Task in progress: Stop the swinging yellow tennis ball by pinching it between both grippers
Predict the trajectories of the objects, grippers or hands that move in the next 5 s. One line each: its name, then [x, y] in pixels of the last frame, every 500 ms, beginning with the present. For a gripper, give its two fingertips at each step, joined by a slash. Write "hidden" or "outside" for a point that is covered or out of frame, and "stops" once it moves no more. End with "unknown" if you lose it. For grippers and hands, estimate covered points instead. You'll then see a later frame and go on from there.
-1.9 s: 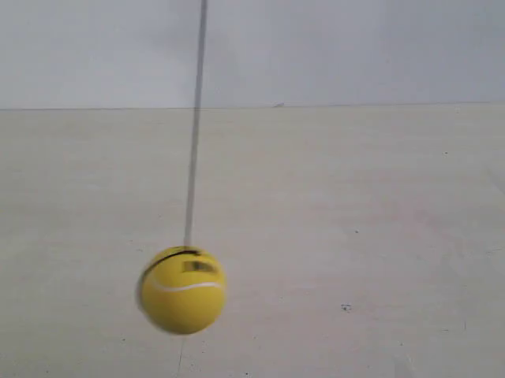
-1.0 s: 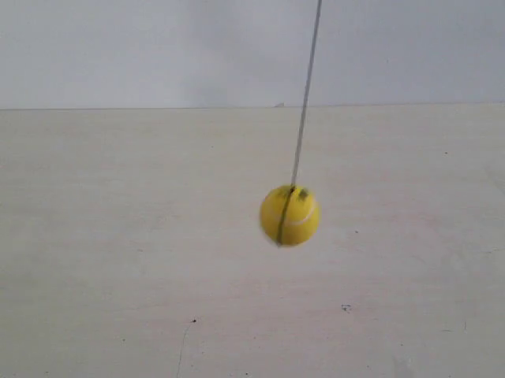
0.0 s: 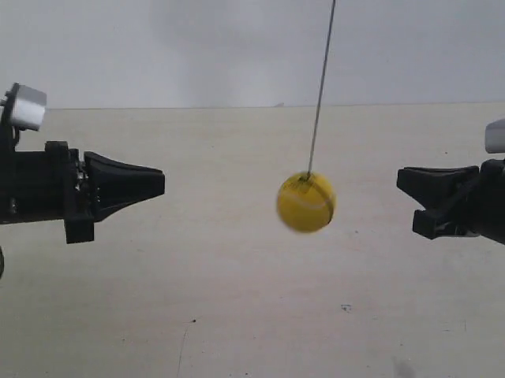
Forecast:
yellow tennis ball: [306, 202] [241, 292] [240, 258] [270, 229] [269, 230] [302, 229] [294, 222] [285, 216] [291, 227] [298, 232] [293, 231]
robot's left gripper: [161, 179]/[163, 181] [200, 214]/[200, 217] [203, 212]/[203, 215] [225, 228]/[225, 231] [227, 212]/[228, 215] [240, 226]/[241, 230] [242, 225]/[243, 228] [243, 218]/[244, 221] [244, 215]/[244, 218] [261, 238]/[261, 241] [261, 231]/[262, 235]
robot's right gripper: [401, 177]/[401, 177] [351, 198]/[351, 198] [347, 194]/[347, 194] [346, 193]/[346, 193] [340, 196]/[340, 196] [332, 204]/[332, 204] [330, 205]/[330, 205] [324, 203]/[324, 203] [324, 204]/[324, 204] [322, 212]/[322, 212] [320, 217]/[320, 217]

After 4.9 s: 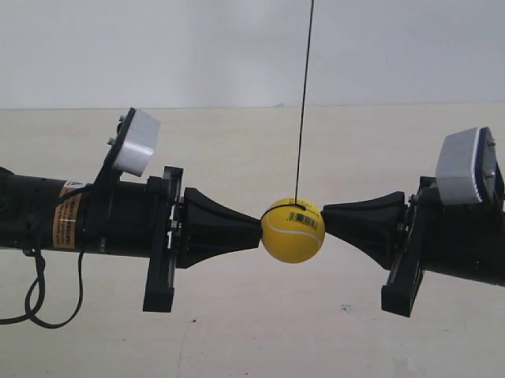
yellow tennis ball: [293, 231] [292, 233] [292, 234] [293, 234] [294, 233] [296, 232] [298, 231] [300, 229] [321, 217] [324, 224] [322, 235]
robot's left gripper: [261, 231]/[262, 235] [261, 231]/[262, 235] [261, 232]/[261, 235] [259, 232]/[260, 236] [257, 233]/[258, 236] [253, 234]/[254, 237] [243, 235]/[244, 238] [190, 181]/[192, 183] outside outside outside
robot's right gripper: [320, 216]/[320, 216] [320, 217]/[320, 217] [320, 217]/[320, 217] [320, 217]/[320, 217] [320, 216]/[320, 216] [325, 213]/[325, 213] [333, 205]/[333, 205] [367, 180]/[367, 180] [462, 60]/[462, 60] outside outside

